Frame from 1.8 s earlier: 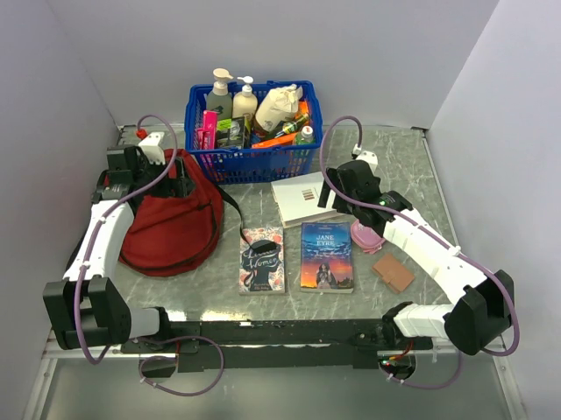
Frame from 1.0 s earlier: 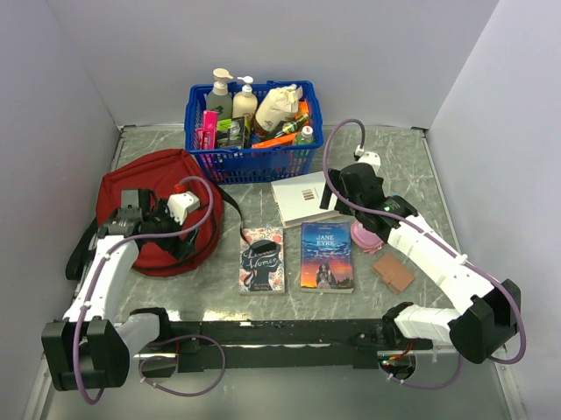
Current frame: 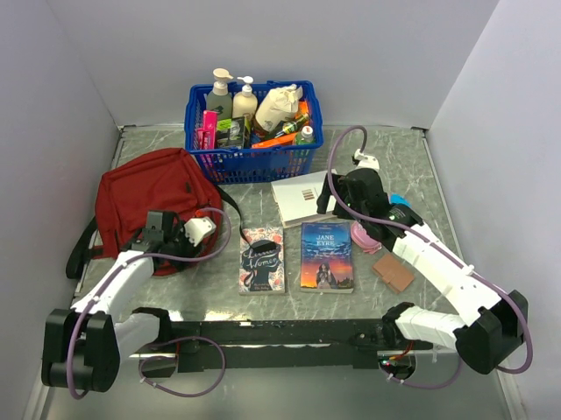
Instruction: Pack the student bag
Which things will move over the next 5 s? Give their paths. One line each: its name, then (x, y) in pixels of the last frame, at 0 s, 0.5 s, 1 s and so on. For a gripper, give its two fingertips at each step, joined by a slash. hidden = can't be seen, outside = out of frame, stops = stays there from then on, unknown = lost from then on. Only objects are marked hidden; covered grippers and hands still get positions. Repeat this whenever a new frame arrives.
red backpack: (159, 211) (160, 212) (187, 234) (204, 255) (206, 259) (206, 257) (206, 257) (206, 257) (207, 258) (217, 257) (220, 259)
robot's left gripper: (180, 247)/(190, 259) (184, 221)/(185, 222) (207, 215)/(208, 217) (233, 211)/(245, 235) (195, 205)/(212, 220) (193, 225)/(205, 240) (157, 206)/(174, 217) (143, 198)/(166, 211) (150, 216)/(163, 224) (150, 243)/(161, 254) (164, 206)/(175, 230)
robot's right gripper: (319, 201)/(348, 204) (320, 202)/(347, 204) (318, 204)/(345, 205) (315, 205)/(342, 207) (274, 246)/(298, 241) (257, 270)/(278, 263) (262, 280)/(283, 272) (264, 283)/(287, 274) (265, 276)/(267, 275) (281, 244)/(281, 244) (283, 259)/(305, 251)

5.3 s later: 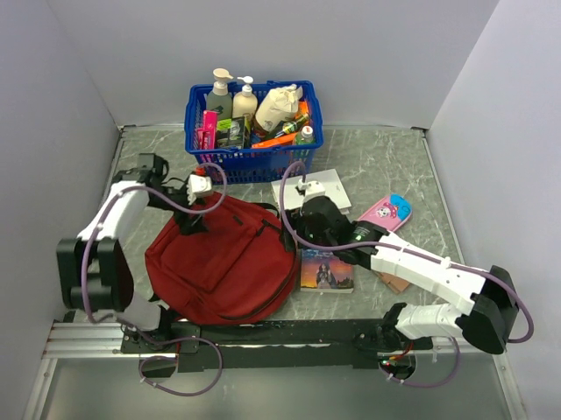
robot's left gripper: (206, 205)/(209, 230) (233, 197)/(228, 223) (238, 211)/(231, 228) (238, 215)/(233, 228) (241, 219)/(238, 226) (238, 224)/(238, 224) (233, 224)/(233, 224) (231, 231)/(231, 231) stops
robot's right gripper: (281, 238)/(303, 231) (280, 231)/(301, 225) (285, 234)/(304, 231) (284, 235)/(302, 231) (283, 236)/(301, 232) (284, 235)/(301, 232) (273, 224)/(290, 221) (252, 223)/(268, 221) (242, 228)/(257, 228) (251, 215)/(268, 216) (260, 228)/(278, 226)

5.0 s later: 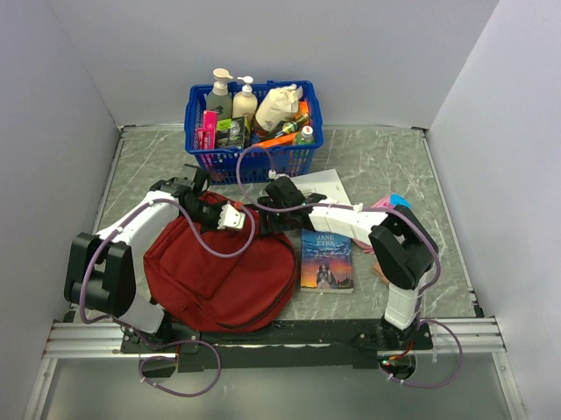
red backpack: (219, 264) (219, 264) (220, 263) (225, 258) (233, 249) (232, 254) stops
robot's left gripper: (232, 231)/(232, 231) (232, 232)/(232, 232) (232, 232)/(232, 232) (225, 234)/(225, 234) (206, 262)/(206, 262) (209, 262)/(209, 262) (210, 262)/(210, 262) (211, 258)/(211, 259) (210, 260)/(210, 260) (207, 251)/(207, 263) (224, 222)/(227, 238)
robot's right gripper: (261, 229)/(279, 227) (267, 225)/(285, 219) (268, 229)/(268, 229) (279, 212)/(279, 212) (286, 209)/(286, 209) (256, 202)/(277, 199) (236, 230)/(257, 230) (232, 235)/(252, 235) (251, 251)/(257, 250) (259, 254)/(260, 254) (258, 255)/(258, 255)

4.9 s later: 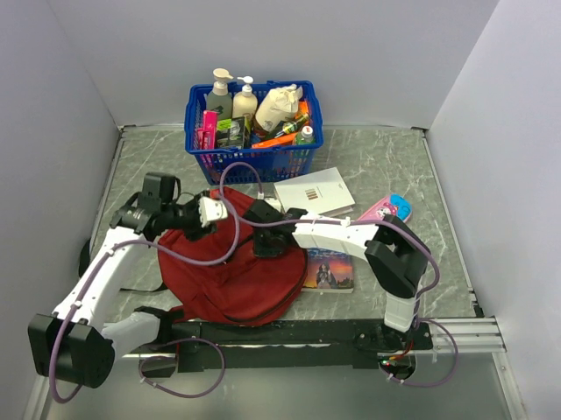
brown wallet: hidden (394, 273) (394, 273) (394, 273) (394, 273) (394, 273) (394, 273) (394, 273) (394, 273) (385, 260) (370, 246)
robot's left gripper: (215, 214)/(218, 231) (230, 247)/(233, 263) (234, 241)/(237, 257) (229, 237)/(232, 249) (226, 249)/(226, 249) (227, 247)/(227, 247) (229, 249)/(229, 249) (230, 248)/(230, 248) stops
robot's right gripper: (259, 255)/(259, 255) (258, 256)/(258, 256) (257, 256)/(257, 256) (257, 257)/(257, 257) (257, 257)/(257, 257) (255, 255)/(267, 256) (341, 226)/(359, 240) (404, 248)/(418, 271) (392, 264)/(406, 289) (385, 256)/(396, 277) (384, 265)/(384, 265)

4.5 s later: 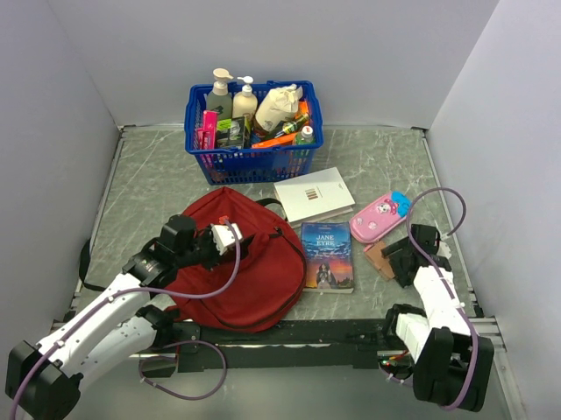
brown wallet: (385, 260) (370, 245) (355, 231) (334, 211) (280, 233) (255, 256) (247, 257) hidden (239, 253) stops
robot's right gripper: (384, 256)/(395, 276) (384, 265)/(384, 265) (365, 240)/(365, 240) (346, 218)/(346, 218) (289, 239)/(289, 239) (268, 255)/(268, 255) (261, 252)/(261, 252) (256, 236)/(256, 236) (233, 239)/(234, 240) (248, 255)/(259, 256) (262, 247)/(262, 247)

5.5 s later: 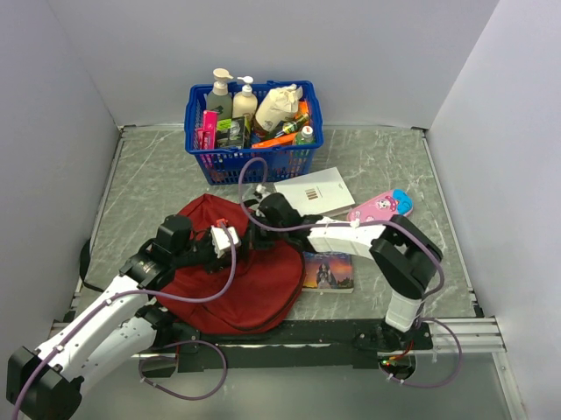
robot's left gripper: (236, 252)/(236, 252) (236, 252)/(236, 252) (231, 246)/(236, 261) (214, 248)/(216, 258) (181, 234)/(189, 241) (157, 216)/(166, 221) (164, 220)/(173, 228) (166, 222)/(175, 231) (195, 245)/(199, 263) (208, 249)/(210, 269) (205, 242)/(209, 261)
robot's right gripper: (238, 247)/(238, 247) (231, 245)/(240, 246) (248, 242)/(261, 240) (263, 245)/(275, 242) (222, 246)/(232, 230) (209, 274)/(215, 258) (207, 282)/(212, 267) (208, 277)/(210, 270) (210, 265)/(211, 262) (208, 262)/(211, 257) (214, 266)/(222, 254)

